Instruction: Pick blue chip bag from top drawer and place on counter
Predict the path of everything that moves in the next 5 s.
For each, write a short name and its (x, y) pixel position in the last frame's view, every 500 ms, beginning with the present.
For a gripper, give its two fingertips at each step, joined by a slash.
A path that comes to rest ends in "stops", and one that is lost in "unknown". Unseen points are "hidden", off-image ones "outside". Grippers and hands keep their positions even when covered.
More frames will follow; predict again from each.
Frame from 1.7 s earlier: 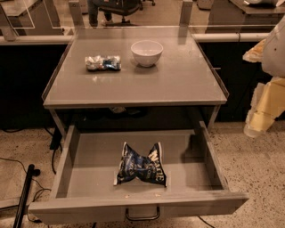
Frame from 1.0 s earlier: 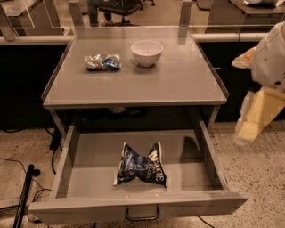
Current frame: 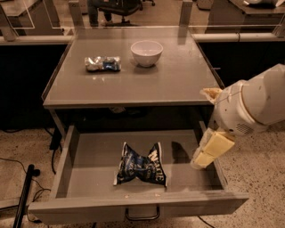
blue chip bag: (141, 166) (141, 166) (141, 166) (141, 166) (141, 166) (141, 166) (141, 166) (141, 166) (140, 167) (141, 166) (144, 160)
robot gripper: (195, 166)/(201, 92) (189, 169)/(196, 99) (183, 173)/(191, 107) (176, 174)/(189, 113) (168, 176)/(182, 120) (160, 180)/(172, 126) (151, 184)/(164, 133) (144, 187)/(160, 138) (144, 181)/(156, 143) (145, 172)/(152, 149) (146, 165)/(151, 153)

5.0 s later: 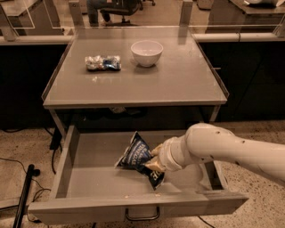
blue chip bag: (144, 160) (148, 155) (152, 149) (161, 127) (171, 106) (177, 82) (179, 53) (180, 56) (181, 61) (180, 64) (179, 67)
robot gripper: (146, 165)/(151, 153) (150, 159)/(156, 147) (155, 154)/(161, 141) (164, 132)/(171, 119) (174, 111)/(180, 97) (181, 87)/(188, 72) (183, 57)/(190, 43) (183, 60)/(190, 46) (183, 65)/(191, 53) (183, 67)/(190, 56) (182, 70)/(189, 59)

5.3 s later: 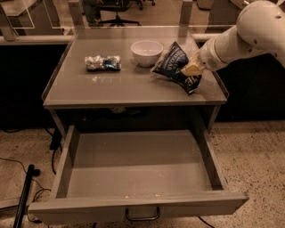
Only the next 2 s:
robot gripper: (182, 71)/(188, 61) (181, 72)/(188, 61) (181, 72)/(187, 61) (181, 77)/(189, 59) (179, 89)/(191, 50)

